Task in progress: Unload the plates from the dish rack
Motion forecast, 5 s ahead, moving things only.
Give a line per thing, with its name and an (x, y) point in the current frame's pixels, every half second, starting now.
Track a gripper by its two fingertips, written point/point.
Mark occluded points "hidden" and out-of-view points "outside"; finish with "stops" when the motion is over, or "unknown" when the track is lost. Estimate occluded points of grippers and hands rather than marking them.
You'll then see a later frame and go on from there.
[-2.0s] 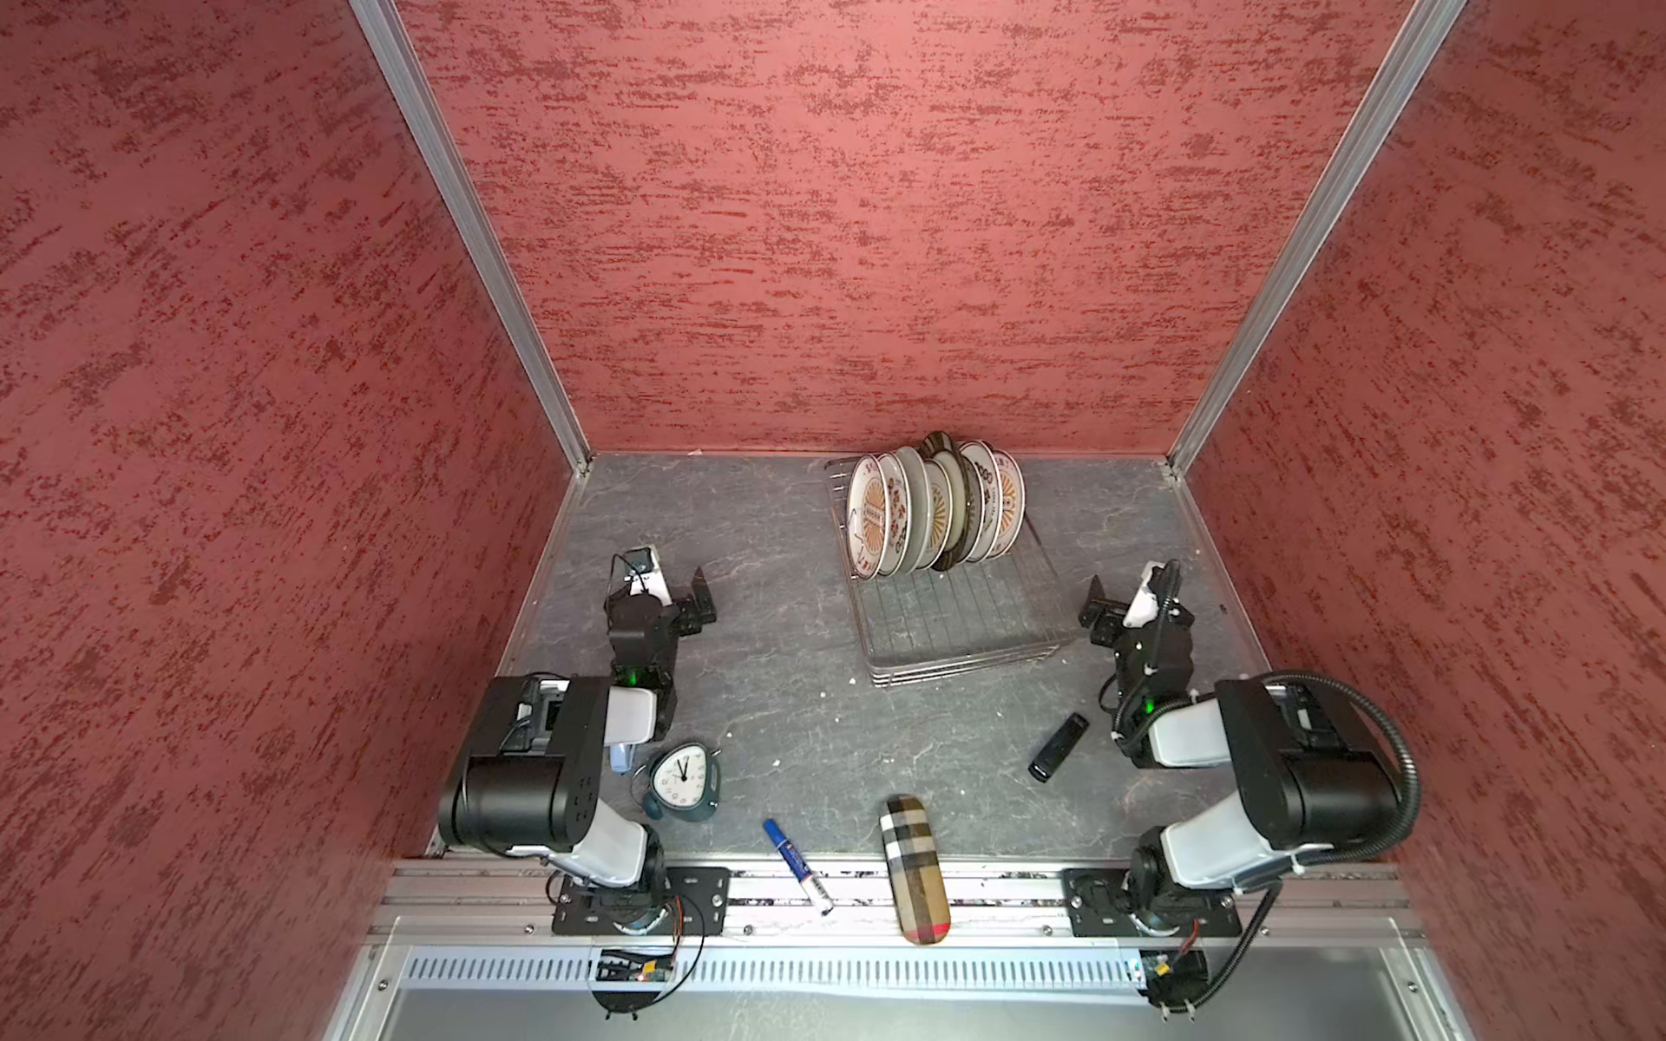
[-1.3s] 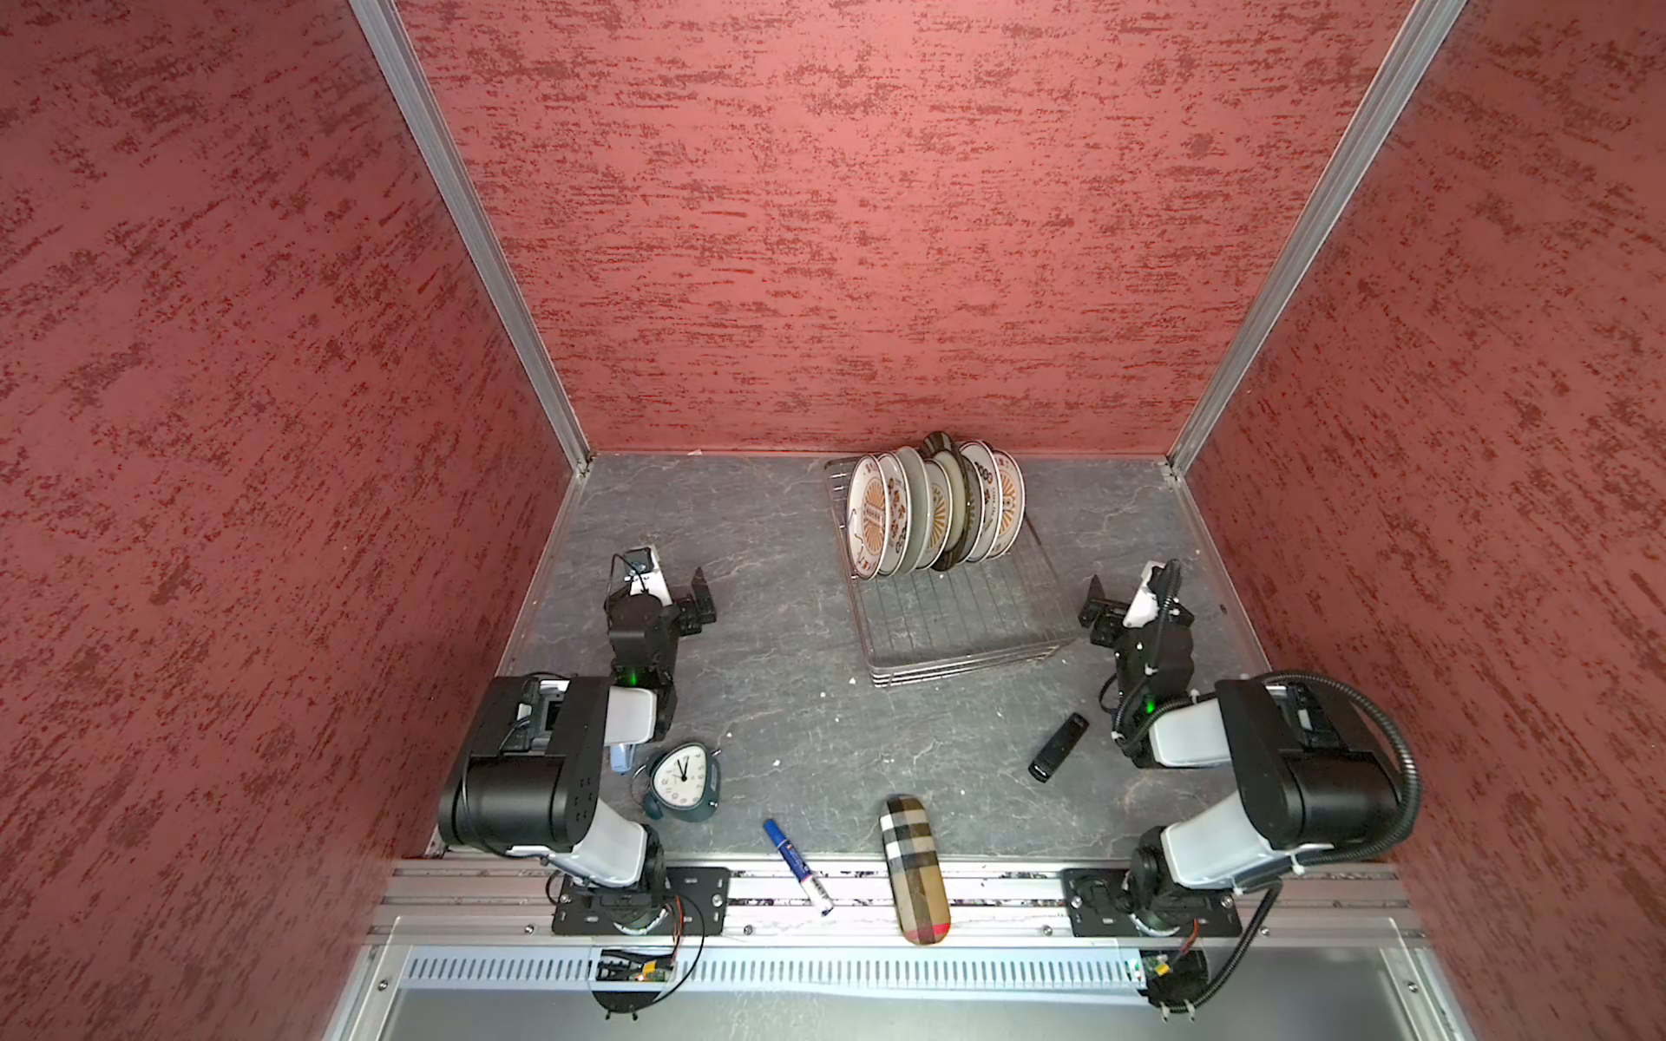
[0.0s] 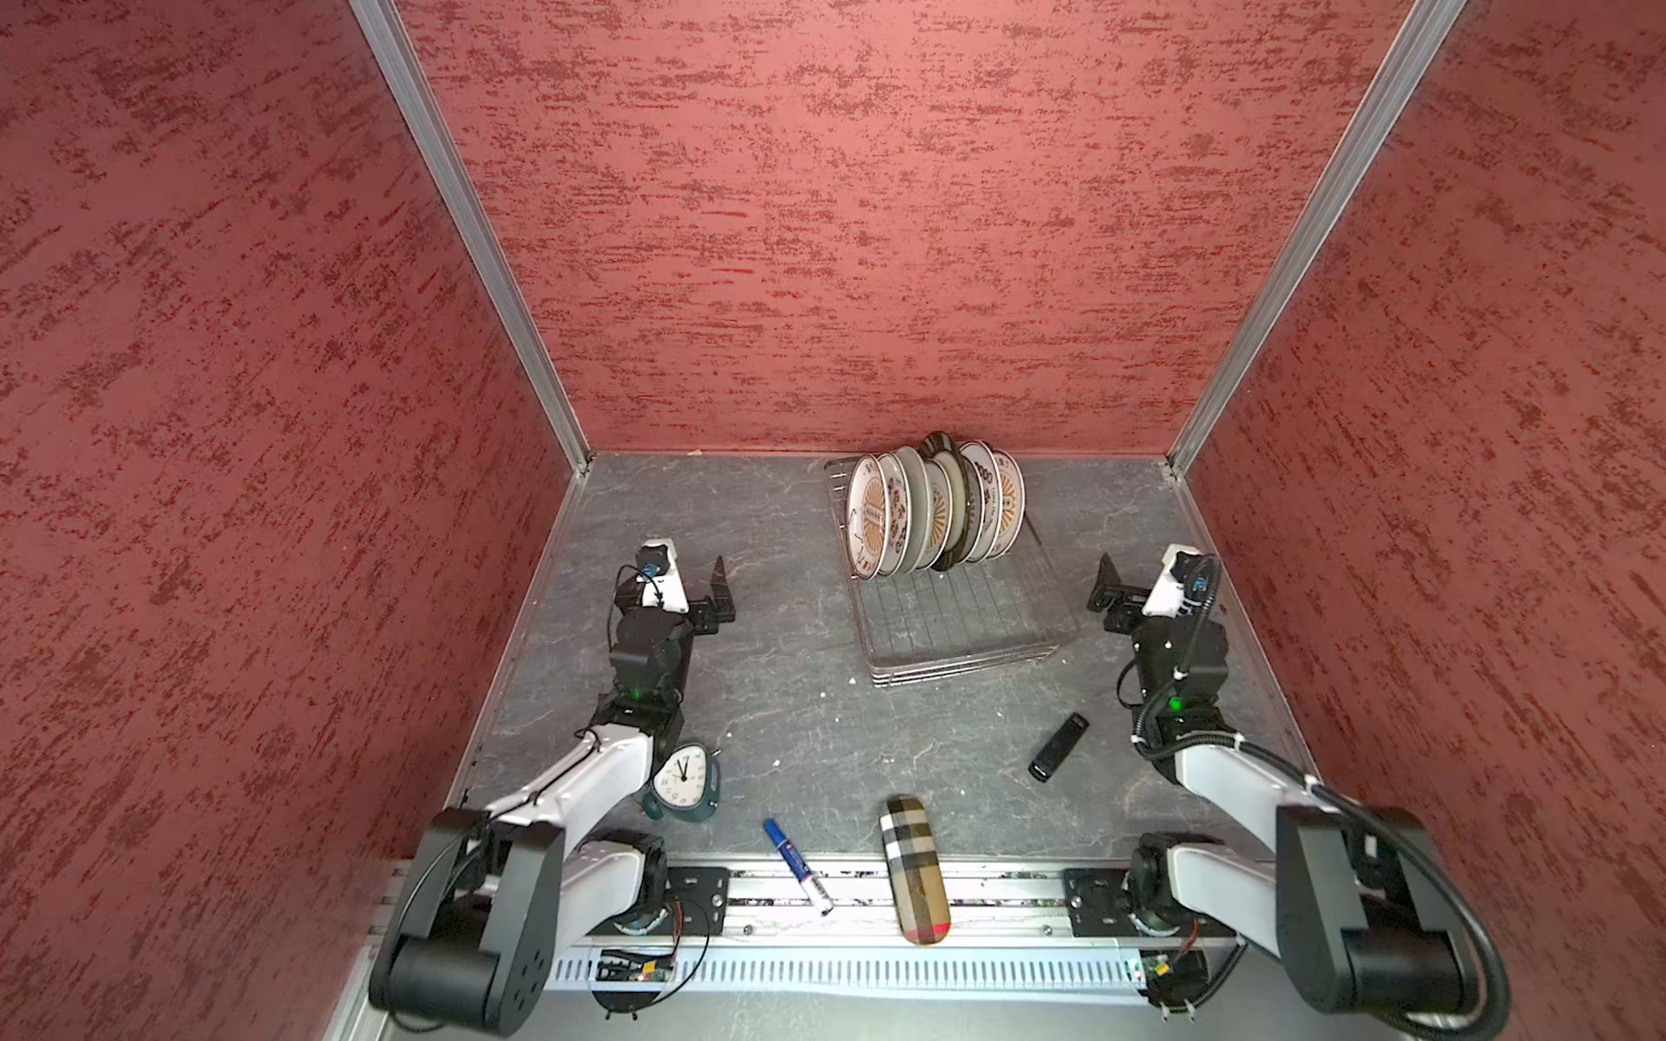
robot's left gripper: (652, 564)/(719, 560) (679, 582)/(727, 574) (737, 598)/(772, 589) (815, 598)/(858, 602) (831, 585)/(873, 586) (847, 587)/(887, 593) (872, 600)/(914, 604) (875, 600)/(916, 600) (869, 592)/(910, 591) (851, 596)/(892, 594) (839, 597)/(881, 595)
robot's right gripper: (1103, 557)/(1170, 568) (1114, 567)/(1160, 578) (1077, 586)/(1109, 587) (1042, 524)/(1075, 533) (964, 454)/(1010, 456) (956, 451)/(987, 452) (947, 461)/(970, 460) (951, 473)/(968, 472) (962, 476)/(969, 475) (960, 477)/(966, 476) (974, 460)/(979, 459)

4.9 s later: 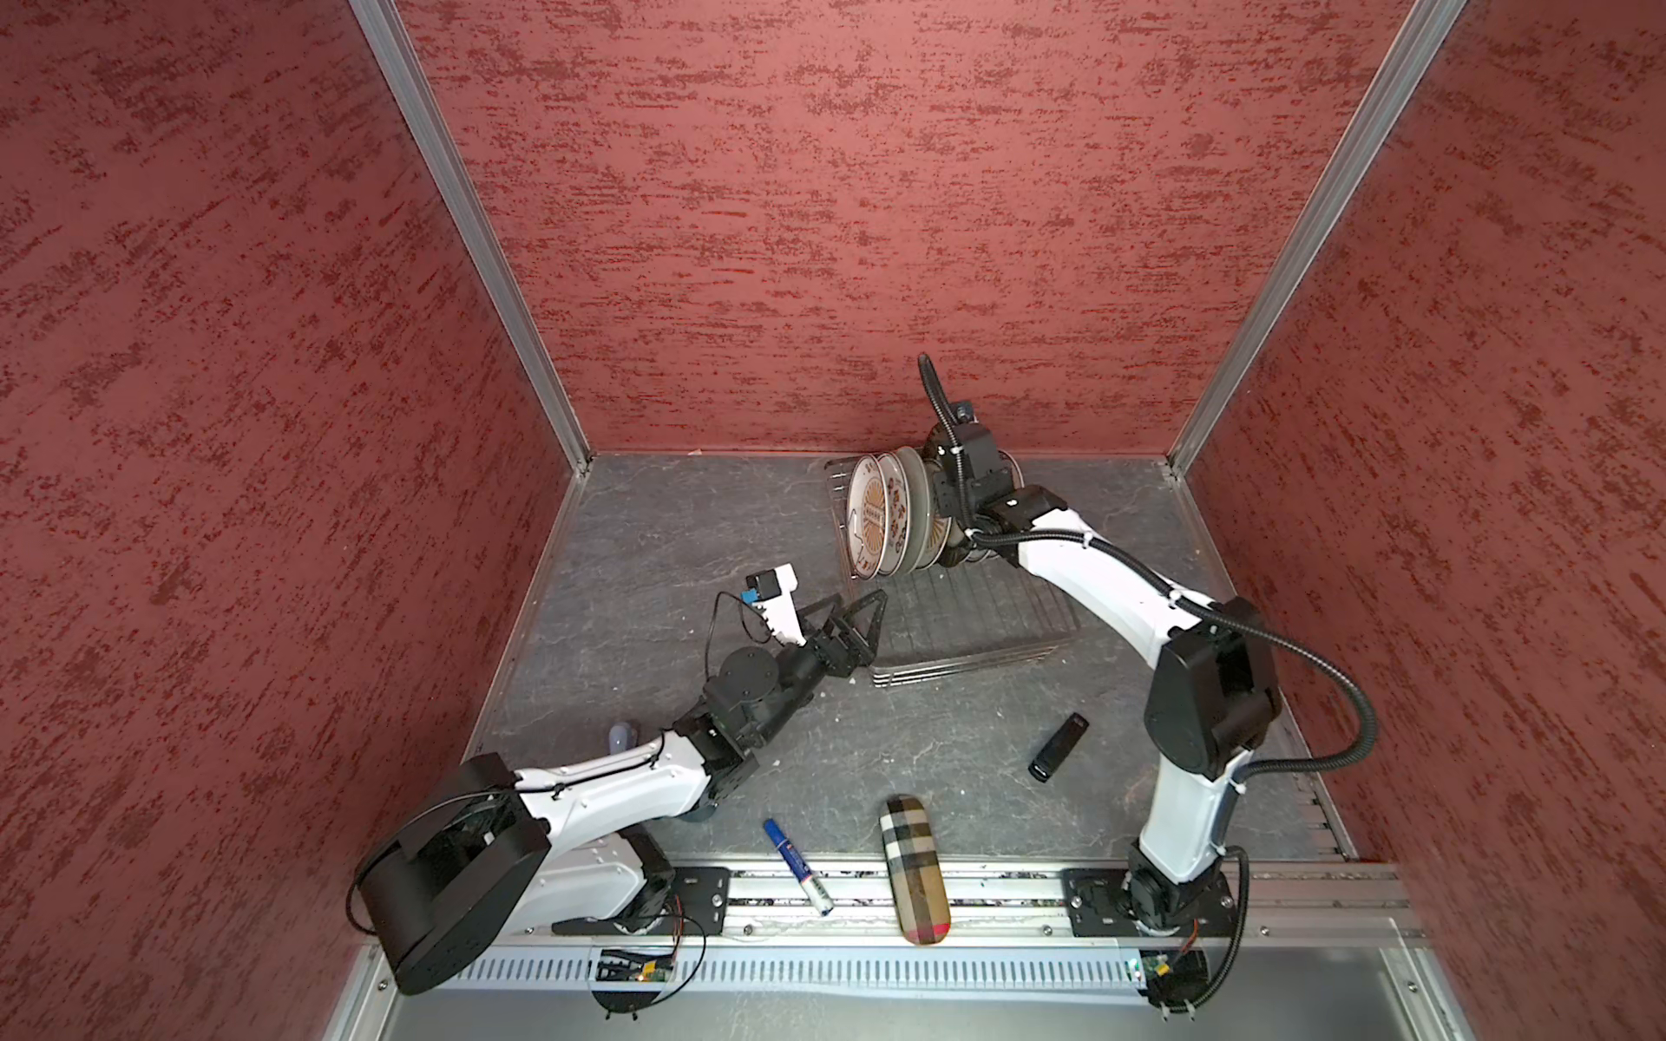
cream plate with dark striped rim: (953, 494) (976, 471) (1015, 487) (994, 552) (932, 601) (932, 609) (934, 612) (921, 610) (908, 609) (864, 593) (812, 572)
robot's left gripper: (842, 597)/(883, 595) (832, 596)/(872, 595) (827, 596)/(865, 598) (830, 609)/(866, 615) (847, 626)/(879, 633) (823, 624)/(858, 623) (858, 627)/(882, 628) (865, 625)/(872, 625) (856, 618)/(859, 617) (839, 619)/(842, 618) (782, 598)/(785, 596)
robot's right gripper: (968, 468)/(973, 467) (1000, 452)/(1006, 451) (1053, 476)/(1059, 475) (1041, 549)/(1046, 549) (985, 592)/(987, 592) (986, 601)/(988, 601) (988, 602)/(989, 601) (976, 603)/(978, 603) (962, 586)/(967, 584) (947, 577)/(960, 571) (938, 572)/(958, 563)

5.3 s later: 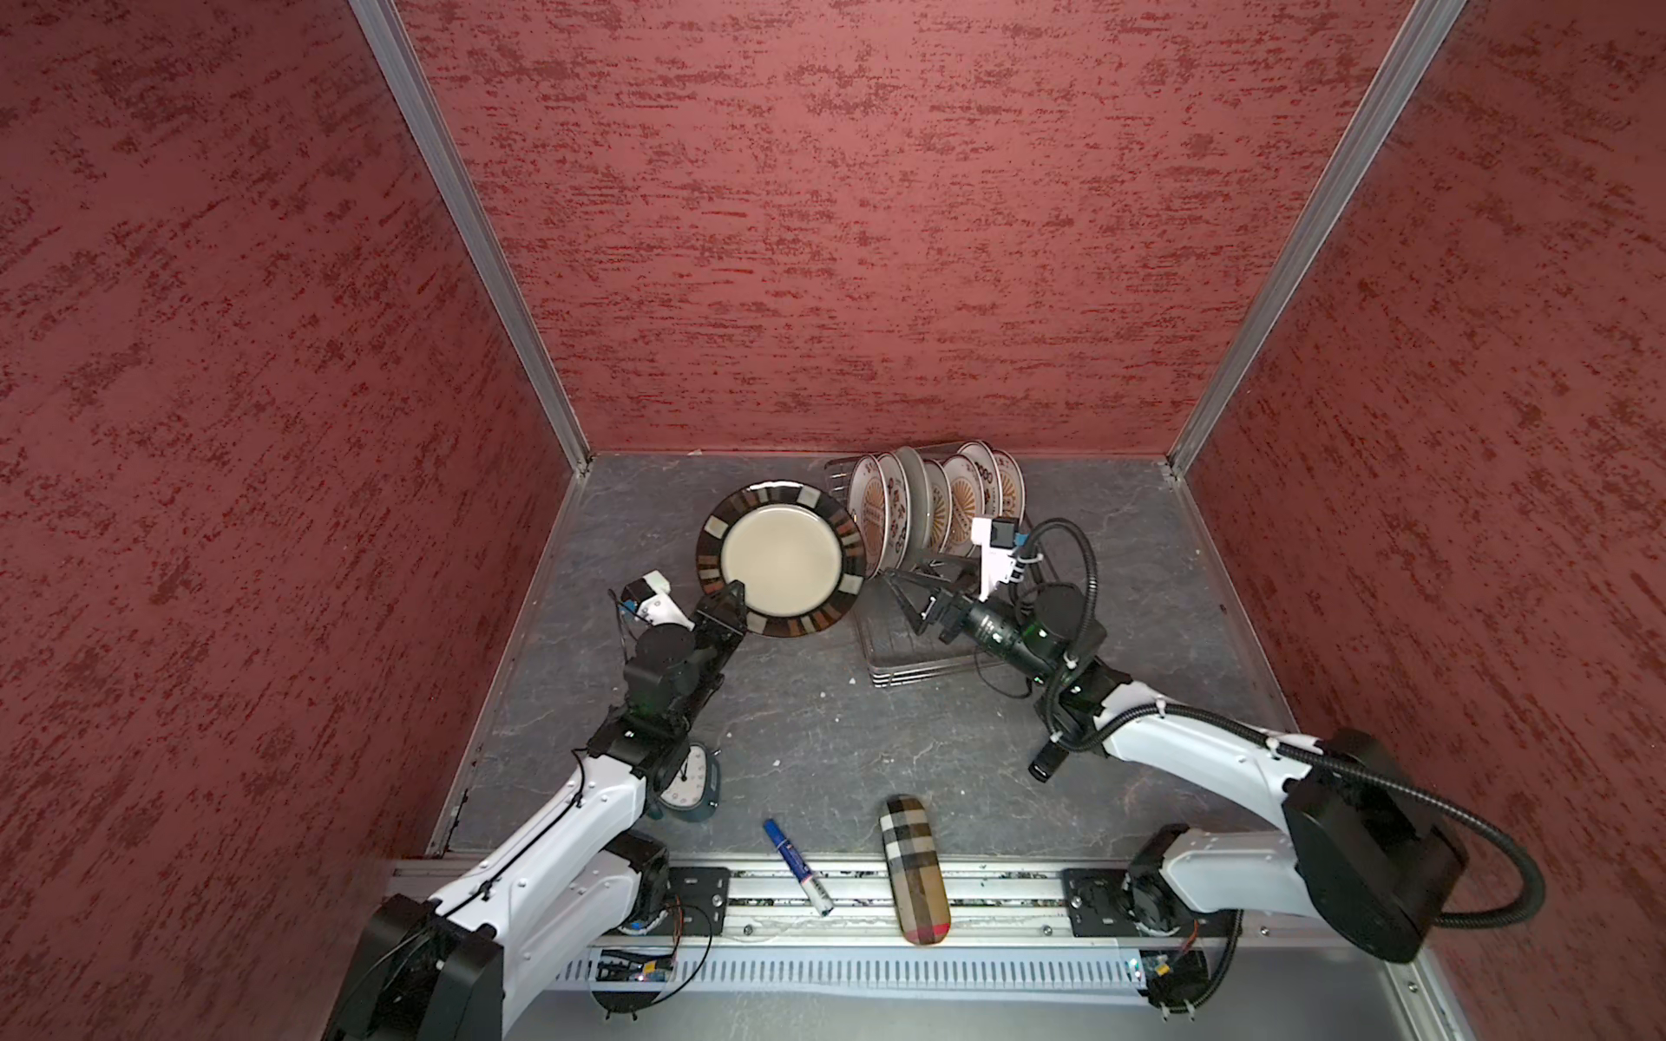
cream plate with dark striped rim: (781, 560) (722, 562) (693, 569) (683, 566) stops
robot's left gripper: (737, 586)/(739, 583) (685, 592)/(686, 588) (660, 604)/(661, 599) (653, 598)/(654, 593) (651, 594)/(652, 590) (650, 582)/(652, 572) (648, 588)/(651, 572) (645, 594)/(650, 563) (629, 605)/(638, 552) (617, 617)/(625, 560) (624, 604)/(639, 544)
robot's right gripper: (884, 573)/(914, 556) (816, 615)/(855, 582) (778, 615)/(815, 582) (761, 614)/(801, 586) (741, 630)/(783, 602) (740, 633)/(782, 605) (738, 629)/(781, 601) (738, 629)/(781, 601) (759, 636)/(802, 608) (761, 634)/(800, 597) (842, 611)/(888, 569)

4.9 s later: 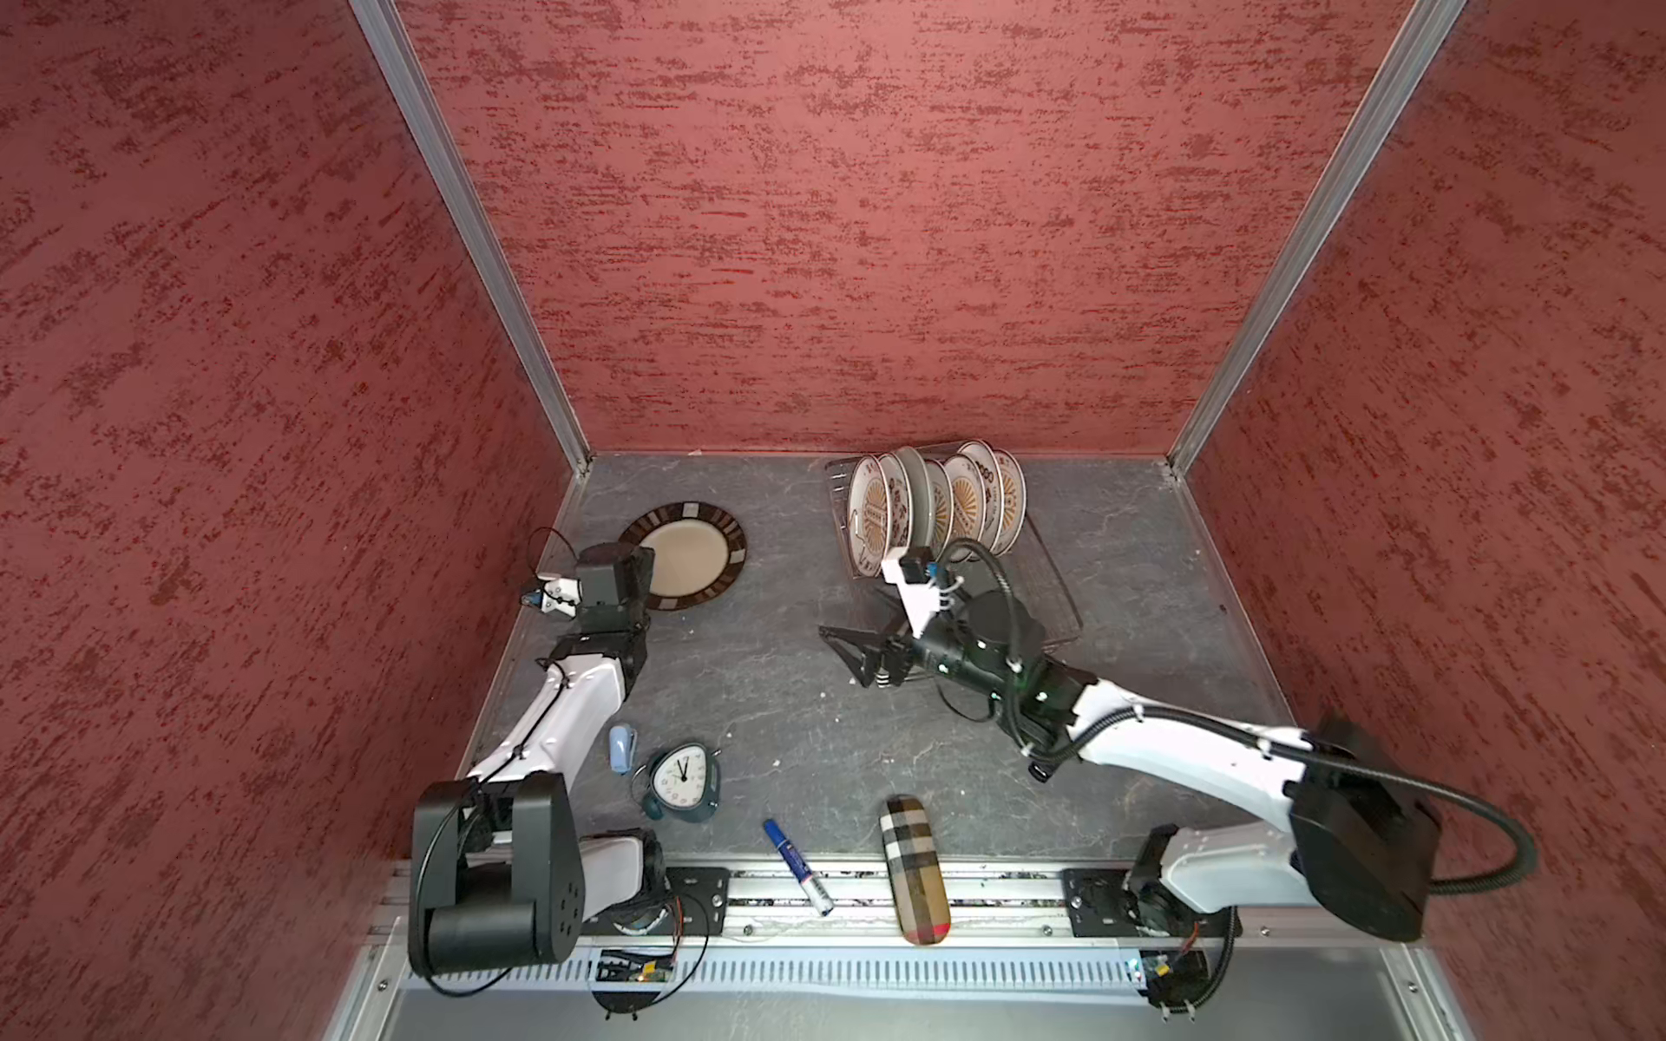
plain off-white plate: (911, 510) (911, 510) (911, 510) (911, 510) (911, 510) (911, 510) (913, 507) (933, 504) (965, 503) (997, 502) (995, 545)
robot's left gripper: (615, 607)/(627, 547) (735, 566)/(770, 535) (853, 584)/(890, 586) (848, 584)/(881, 586) (842, 589)/(876, 590) (840, 587)/(875, 588) (838, 588)/(873, 587) (831, 589)/(866, 588) (831, 590)/(865, 589) stops
robot's right gripper: (823, 628)/(864, 583) (906, 518)/(968, 502) (913, 483)/(953, 477) (922, 471)/(947, 469) (922, 477)/(936, 475) (928, 478)/(934, 477) (927, 477)/(933, 475) (934, 465)/(939, 463) (972, 450)/(978, 449) (1045, 478)/(1052, 478) (1051, 530)/(1056, 531)

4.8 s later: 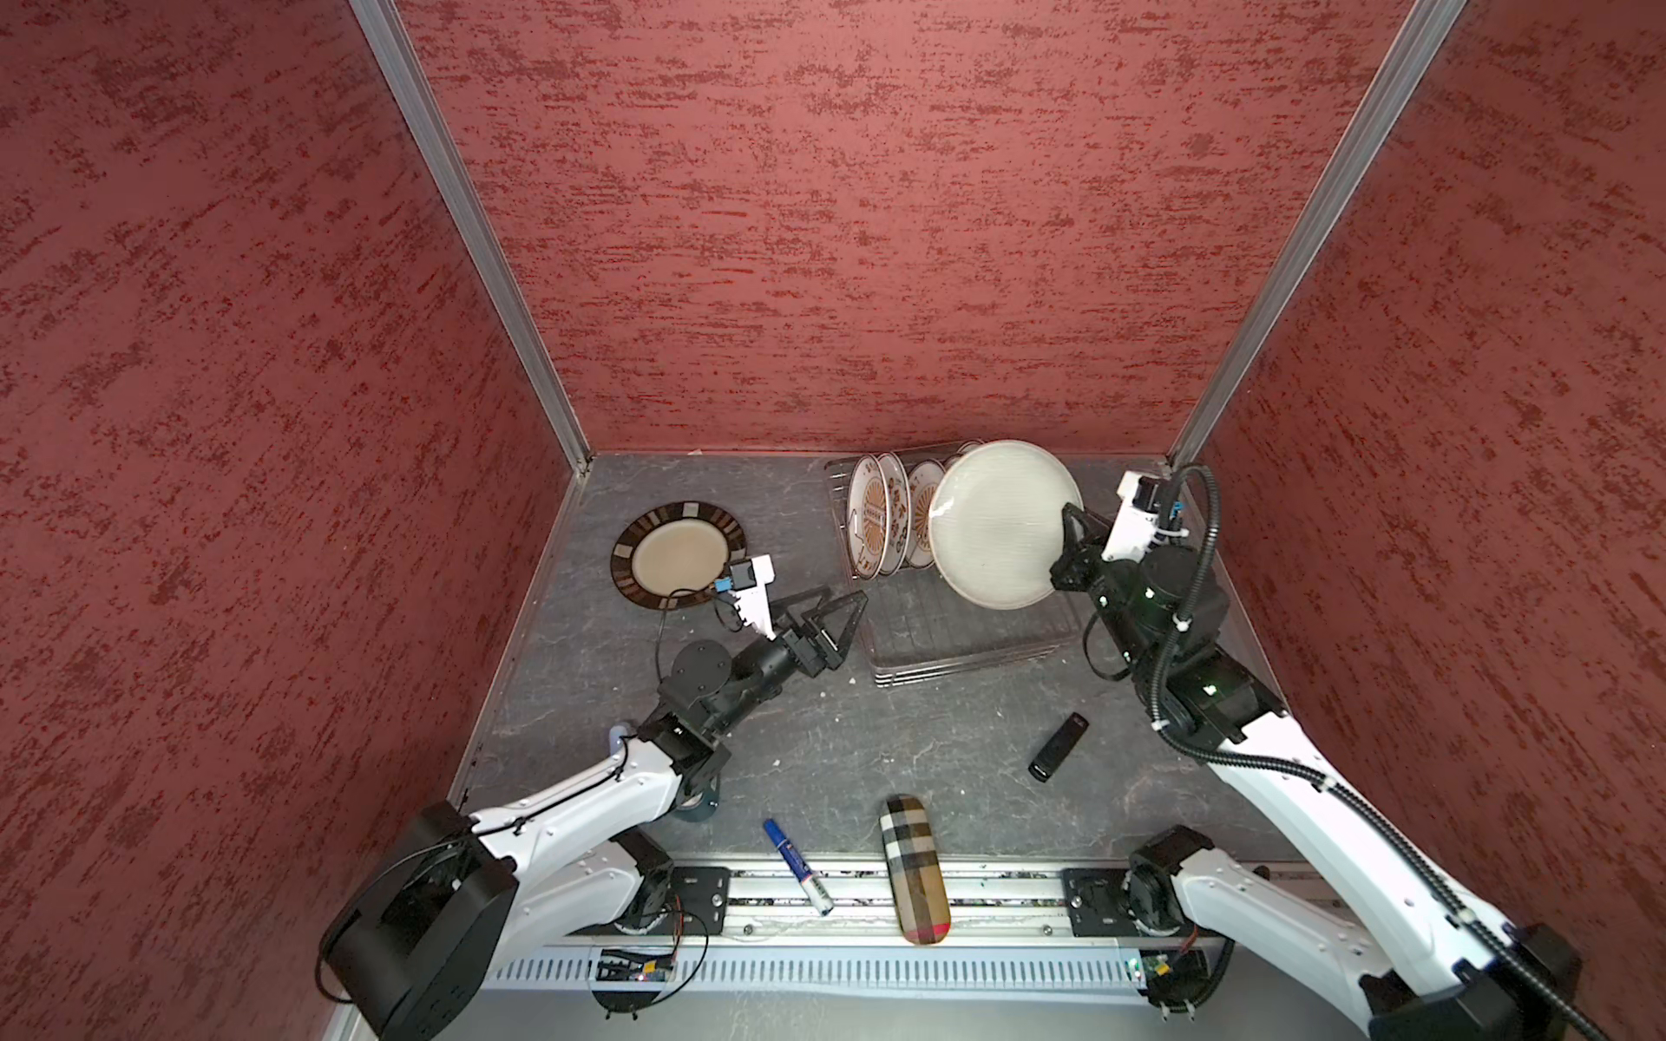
plain off-white plate: (1005, 523) (981, 577) (959, 586) (934, 598) (919, 592) (907, 585) (898, 590) (886, 611) (863, 609) (828, 584) (791, 564)
robot's left gripper: (831, 589)/(863, 596) (830, 600)/(866, 612) (847, 604)/(885, 616) (858, 602)/(890, 603) (861, 597)/(875, 595) (857, 593)/(861, 592) (848, 600)/(852, 599) (836, 623)/(839, 622) (816, 621)/(819, 619) (793, 607)/(796, 605) (750, 590)/(752, 587)
robot's right gripper: (1064, 508)/(1070, 509) (1043, 570)/(1046, 570) (1021, 580)/(1022, 581) (994, 589)/(995, 591) (974, 578)/(976, 579) (963, 572)/(965, 573) (949, 572)/(953, 574) (930, 564)/(943, 565) (935, 563)/(952, 559) (929, 578)/(959, 569) (889, 580)/(934, 566)

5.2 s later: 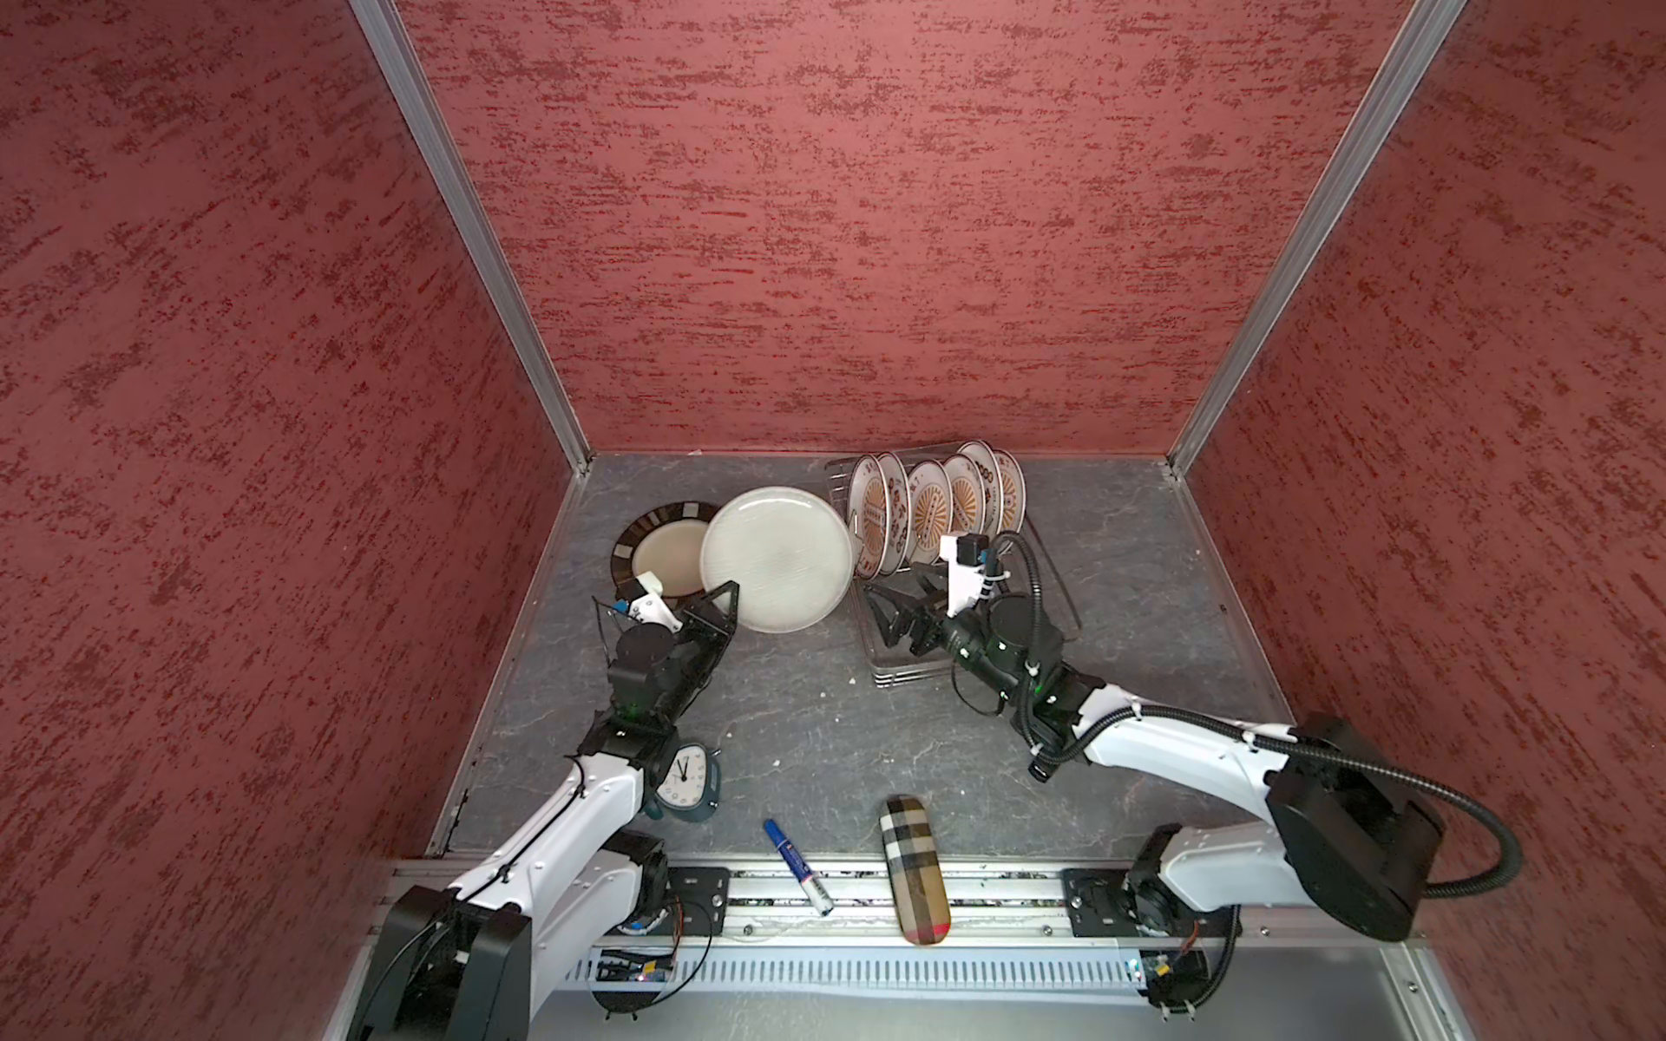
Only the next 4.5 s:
plain off-white plate: (776, 560) (734, 558) (693, 557) (674, 552) stops
robot's left gripper: (734, 587)/(736, 584) (696, 590)/(697, 586) (663, 594)/(665, 589) (647, 583)/(648, 578) (645, 579)/(646, 573) (647, 582)/(648, 576) (646, 582)/(649, 570) (644, 590)/(649, 566) (639, 592)/(647, 555) (630, 595)/(640, 549)
robot's right gripper: (865, 586)/(912, 568) (807, 605)/(856, 577) (748, 613)/(798, 577) (741, 619)/(791, 581) stops

